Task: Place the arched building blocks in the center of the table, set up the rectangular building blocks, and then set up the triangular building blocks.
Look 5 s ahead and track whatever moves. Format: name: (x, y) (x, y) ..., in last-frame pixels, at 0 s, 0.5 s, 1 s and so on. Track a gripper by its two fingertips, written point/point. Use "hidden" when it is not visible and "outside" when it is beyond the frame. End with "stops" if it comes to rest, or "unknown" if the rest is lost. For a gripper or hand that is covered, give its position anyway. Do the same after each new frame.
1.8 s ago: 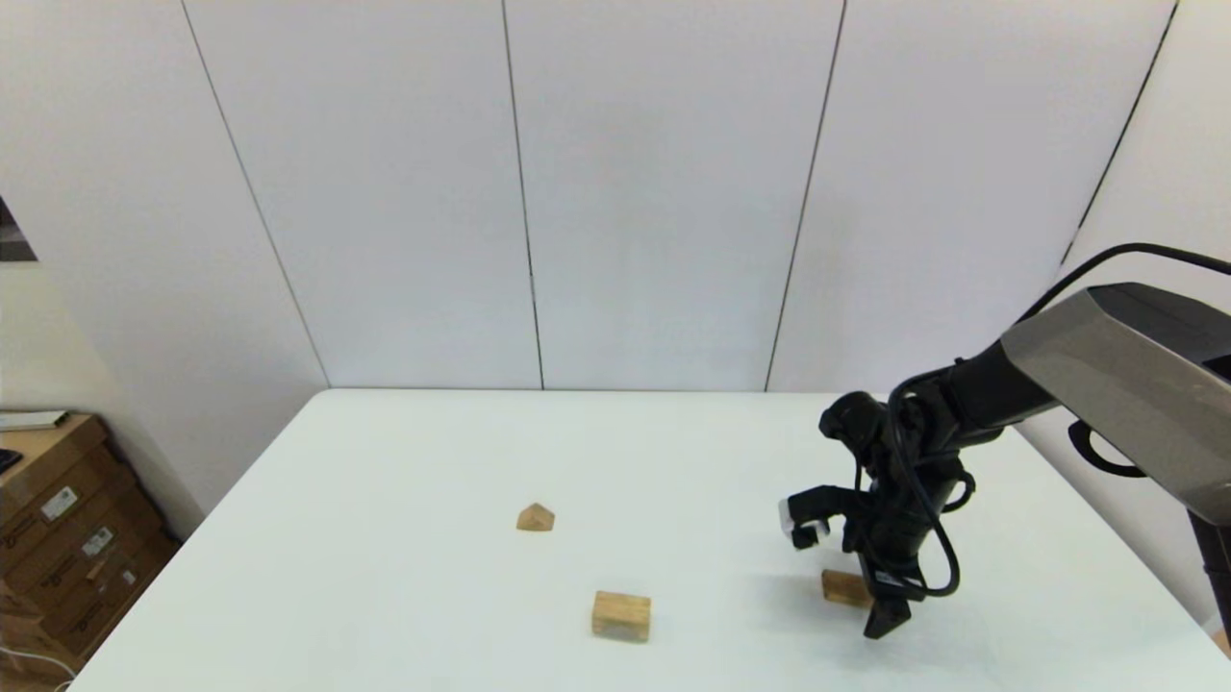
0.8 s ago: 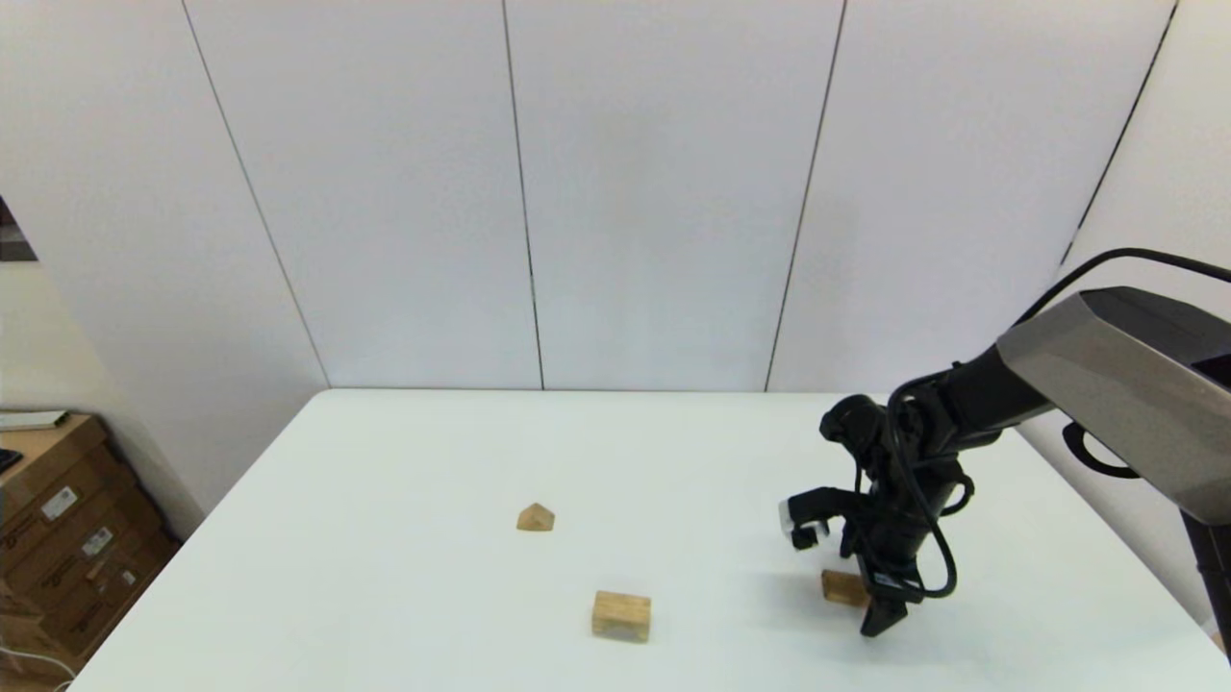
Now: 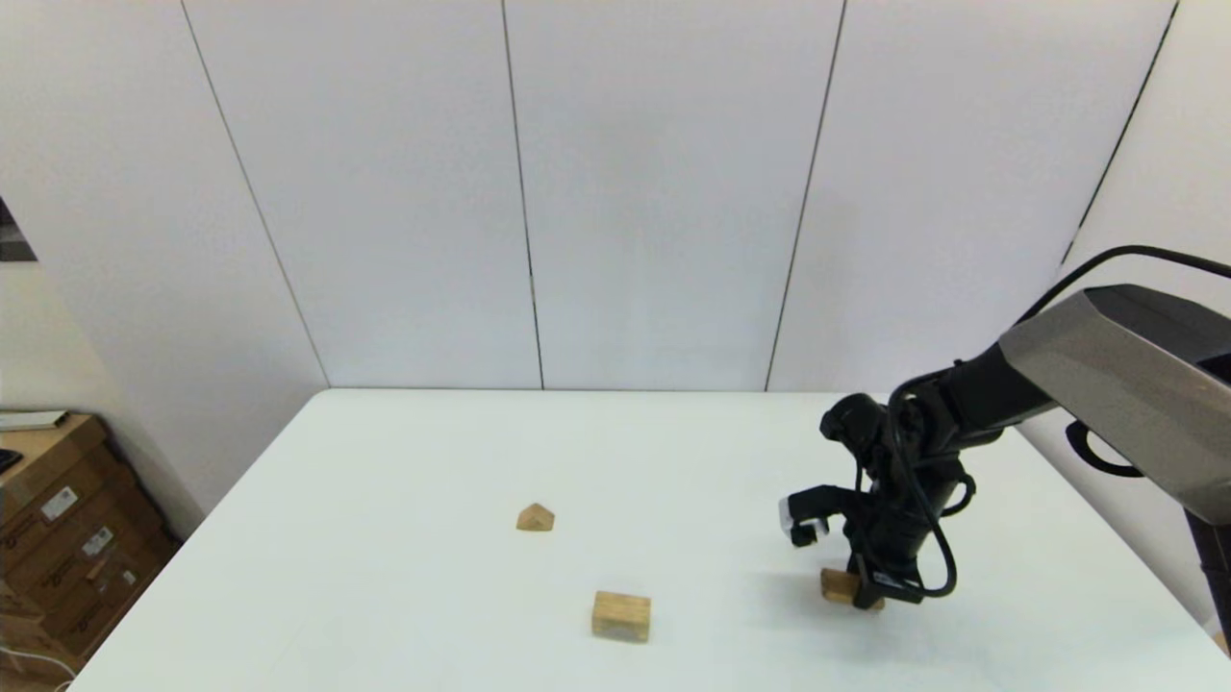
rectangular wooden block: (852, 590) (790, 565) (714, 561) (663, 589) (635, 610) (629, 612) (623, 615) (623, 605) stops
robot's right gripper: (859, 597)/(855, 580) (814, 557)/(813, 538) (716, 568)/(717, 545) (643, 593)/(647, 570) (633, 616)/(636, 593) (624, 624)/(626, 602) (627, 622)/(628, 600) (626, 611)/(627, 590) stops

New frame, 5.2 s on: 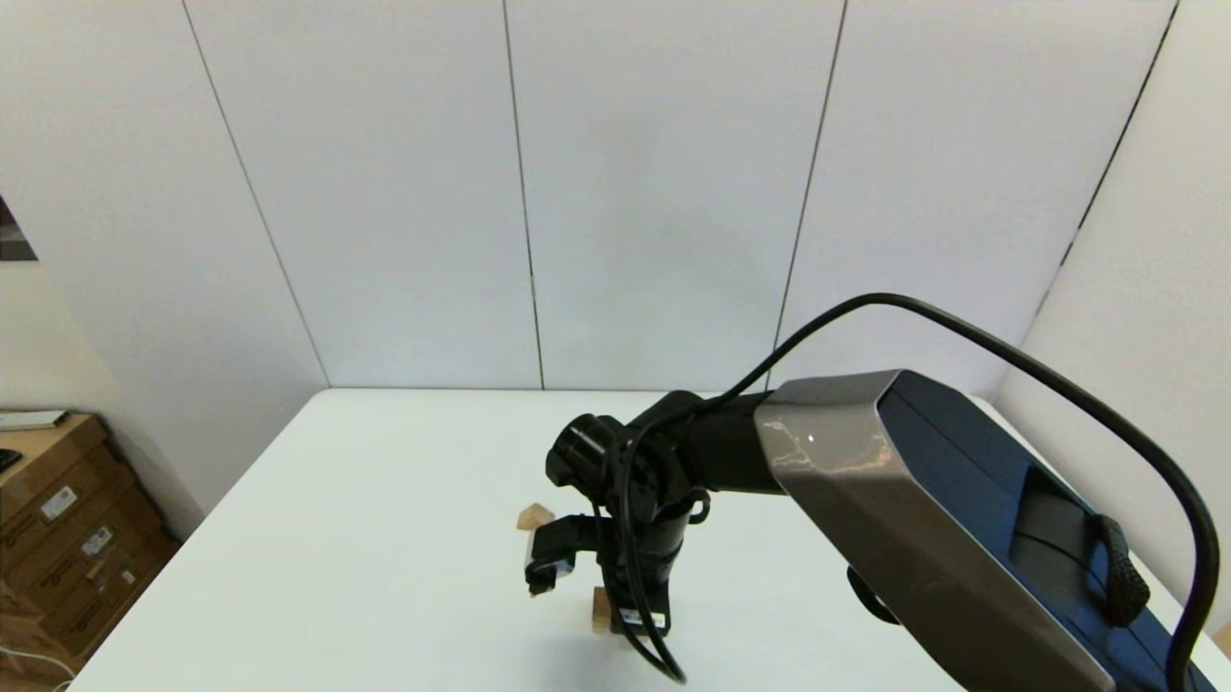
robot's right gripper: (628, 613)/(628, 592) (628, 613)/(628, 592) (628, 612)/(628, 591) (626, 609)/(626, 588) (627, 610)/(628, 589) (628, 614)/(628, 586) (628, 633)/(629, 564) (614, 592)/(634, 509) (782, 566)/(807, 459) outside outside

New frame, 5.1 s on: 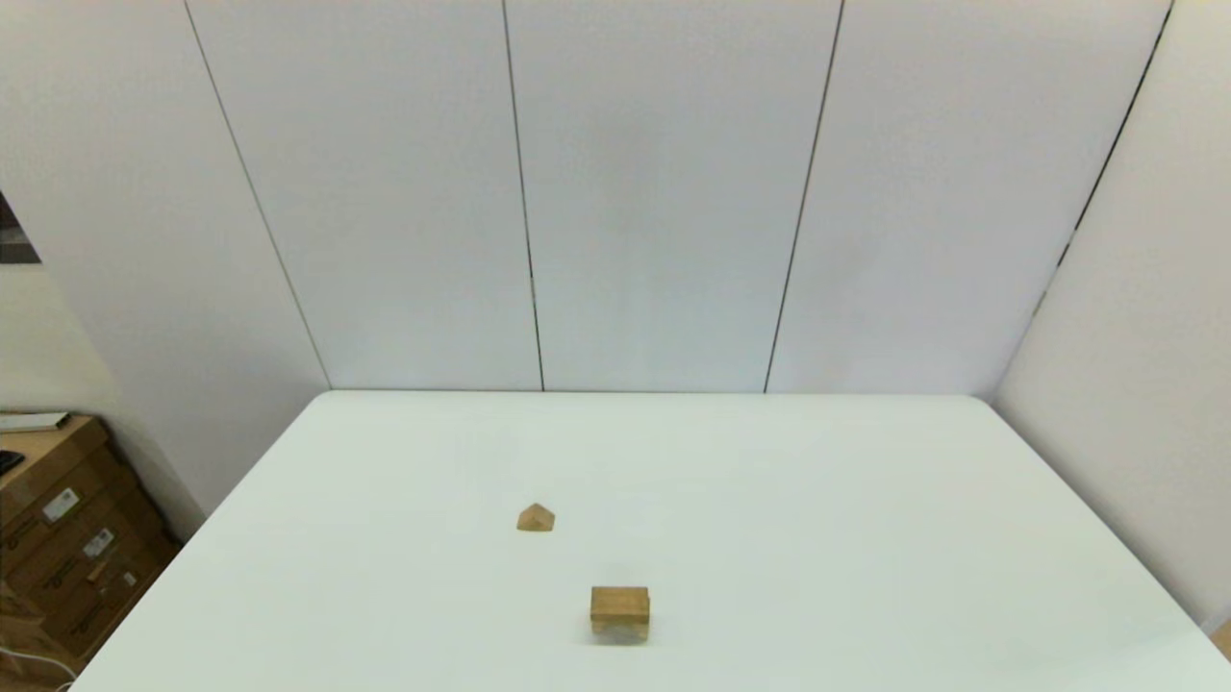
robot's left gripper: outside outside outside outside outside outside outside outside outside outside outside/(121, 655)

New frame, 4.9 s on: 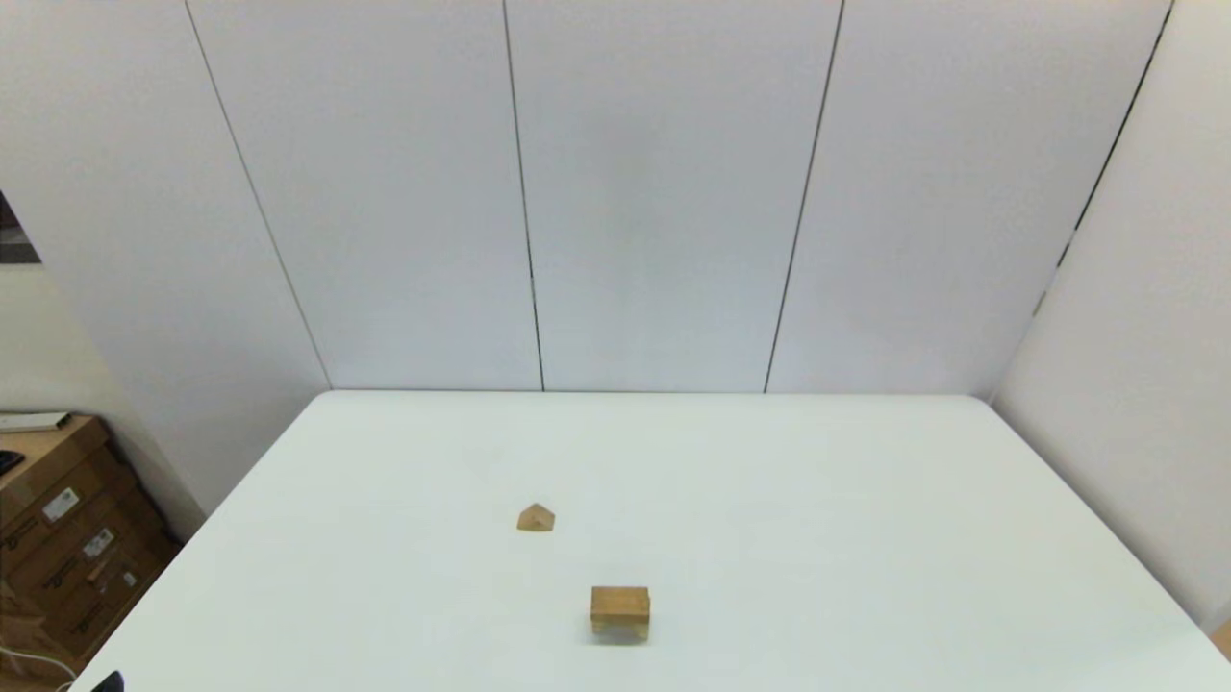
robot's left gripper: outside/(109, 676) (103, 527)/(221, 530) (206, 428)/(291, 452) (280, 412)/(324, 457) (419, 451)/(446, 502) (477, 471)/(496, 526) (501, 469)/(501, 532) (524, 476)/(517, 542) (537, 477)/(530, 544) stops

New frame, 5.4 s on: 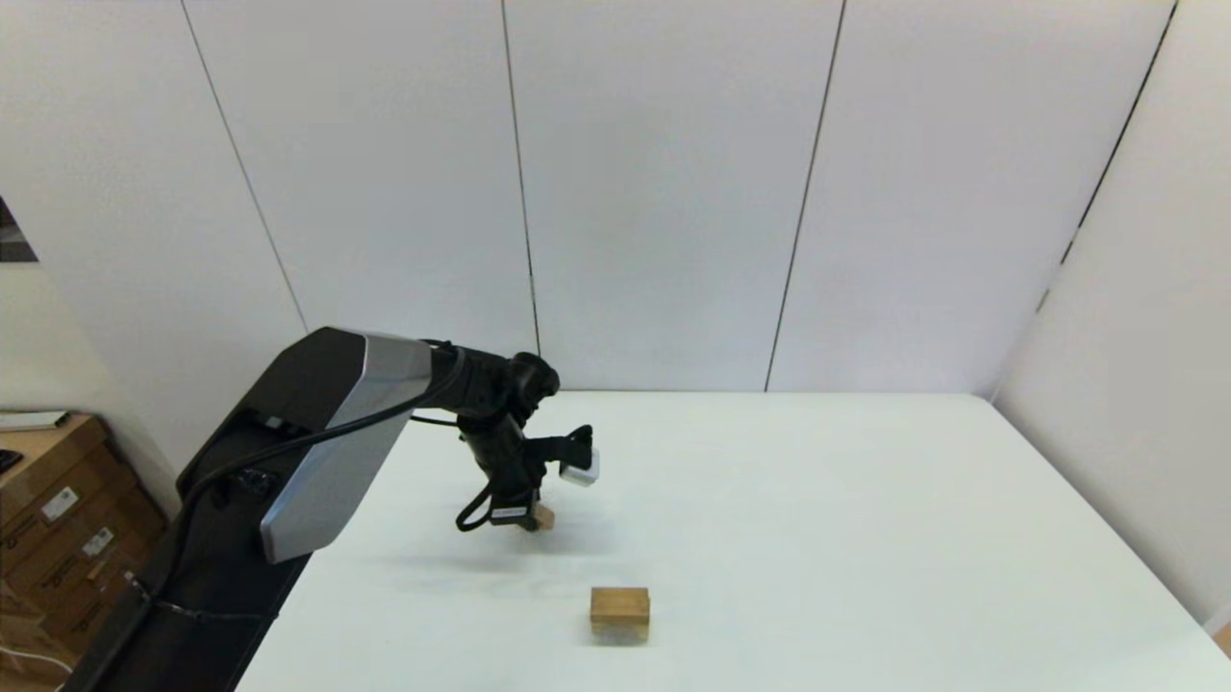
triangular wooden block: (537, 517) (532, 494) (545, 522) (558, 550) (584, 580) (613, 598) stops
robot's left gripper: (533, 499)/(530, 527) (528, 488)/(528, 502) (489, 473)/(489, 488) (525, 527)/(522, 546) (581, 576)/(578, 595) (622, 583)/(620, 602) stops

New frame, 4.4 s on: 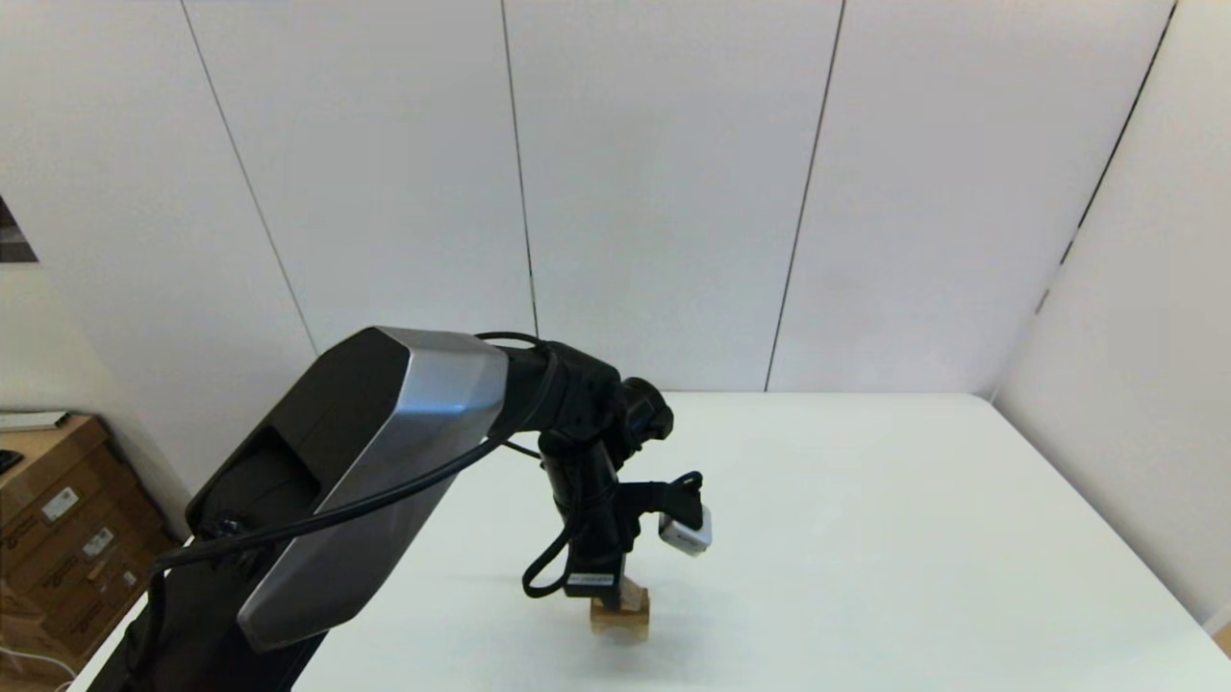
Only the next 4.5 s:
robot's left gripper: (616, 583)/(614, 601) (615, 585)/(612, 603) (617, 585)/(615, 604) (617, 587)/(615, 605) (617, 587)/(615, 606) (619, 568)/(614, 625) (571, 441)/(589, 509) (249, 250)/(332, 321) outside outside

